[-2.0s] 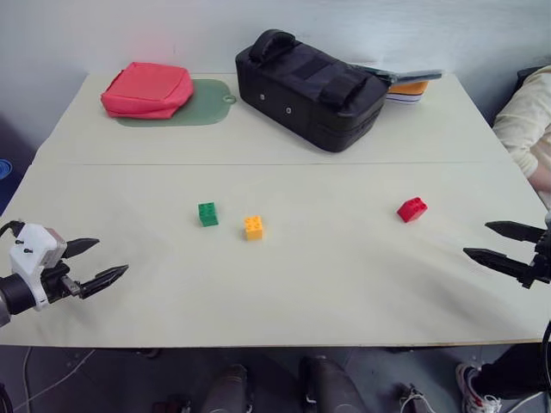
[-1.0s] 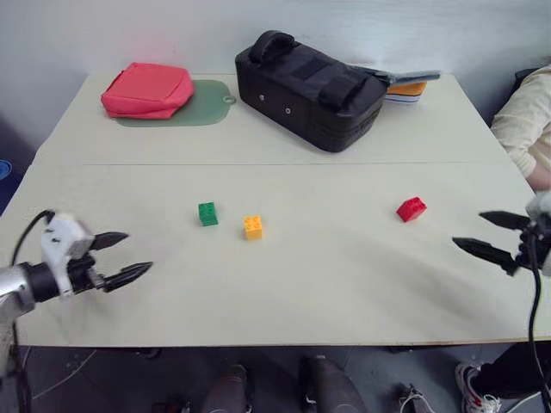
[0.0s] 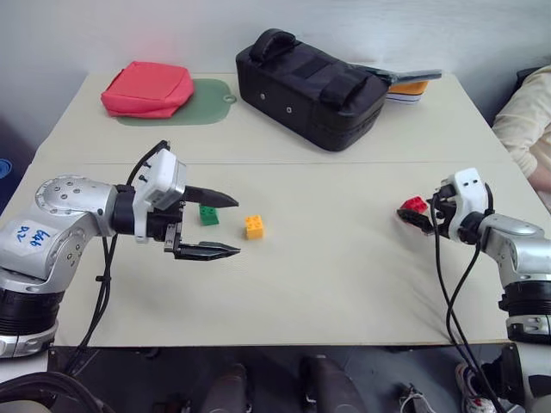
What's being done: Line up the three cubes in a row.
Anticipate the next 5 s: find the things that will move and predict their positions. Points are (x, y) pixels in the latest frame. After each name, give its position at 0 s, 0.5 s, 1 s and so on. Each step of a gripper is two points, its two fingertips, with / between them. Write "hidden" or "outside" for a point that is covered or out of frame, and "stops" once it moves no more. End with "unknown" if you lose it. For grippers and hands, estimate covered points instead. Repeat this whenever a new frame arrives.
red cube: (412, 209) (408, 208) (364, 281) (351, 298) (348, 298) (350, 300) (350, 300) (351, 300) stops
green cube: (208, 214) (208, 214) (208, 214) (208, 214) (209, 214) (213, 213) (213, 213) (214, 212) (214, 211) (217, 210) (254, 240)
left gripper: (239, 204)/(241, 250) (241, 200)/(244, 248) (245, 244)/(237, 293) (245, 249)/(236, 300) (209, 255)/(209, 300) (117, 270)/(141, 299) (162, 224)/(177, 263) (208, 186)/(214, 221) (220, 190)/(226, 221) (221, 200)/(226, 219) (261, 229)/(262, 251)
right gripper: (426, 200)/(397, 211) (416, 202)/(393, 212) (359, 269)/(355, 295) (342, 285)/(344, 317) (363, 265)/(367, 304) (437, 219)/(430, 255) (418, 206)/(412, 248) (366, 199)/(361, 247) (363, 196)/(357, 244) (362, 193)/(354, 242) (360, 224)/(360, 275)

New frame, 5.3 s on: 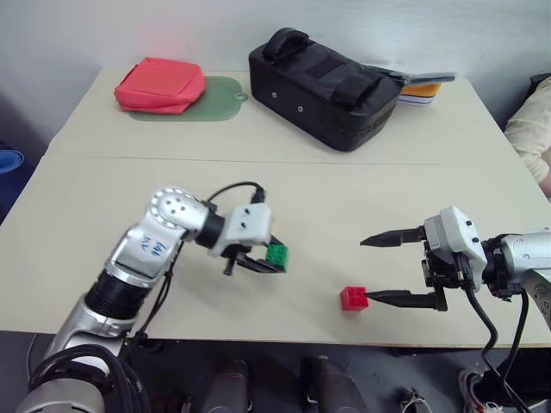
green cube: (276, 257) (282, 284) (281, 289) (282, 295) stops
yellow cube: hidden (261, 224) (263, 224) (263, 224) (262, 224) (262, 224) (265, 223) (267, 224) (258, 228) (227, 269) (217, 283)
left gripper: (285, 246)/(284, 271) (289, 272)/(289, 297) (288, 277)/(288, 301) (288, 278)/(290, 309) (246, 251)/(252, 290) (197, 215)/(207, 251) (235, 208)/(242, 242) (266, 206)/(272, 235) (267, 219)/(270, 236) (244, 265)/(240, 283) (235, 277)/(231, 297)
right gripper: (360, 244)/(364, 294) (361, 253)/(367, 304) (360, 255)/(366, 306) (359, 254)/(365, 305) (365, 243)/(370, 292) (373, 226)/(375, 273) (372, 222)/(371, 268) (367, 224)/(364, 270) (366, 222)/(363, 269) (361, 235)/(362, 284) (358, 242)/(364, 293)

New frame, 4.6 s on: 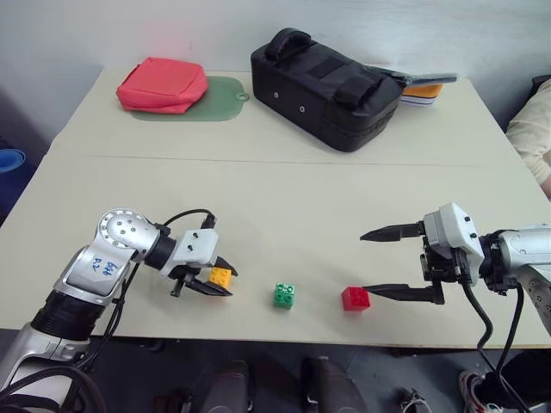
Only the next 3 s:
left gripper: (238, 275)/(232, 294) (234, 278)/(231, 298) (231, 275)/(227, 297) (227, 271)/(223, 297) (226, 271)/(222, 296) (226, 268)/(220, 303) (212, 265)/(204, 307)
right gripper: (360, 238)/(362, 287) (358, 244)/(364, 294) (358, 243)/(365, 294) (358, 242)/(365, 293) (358, 242)/(364, 293) (357, 241)/(363, 293) (365, 254)/(372, 305)

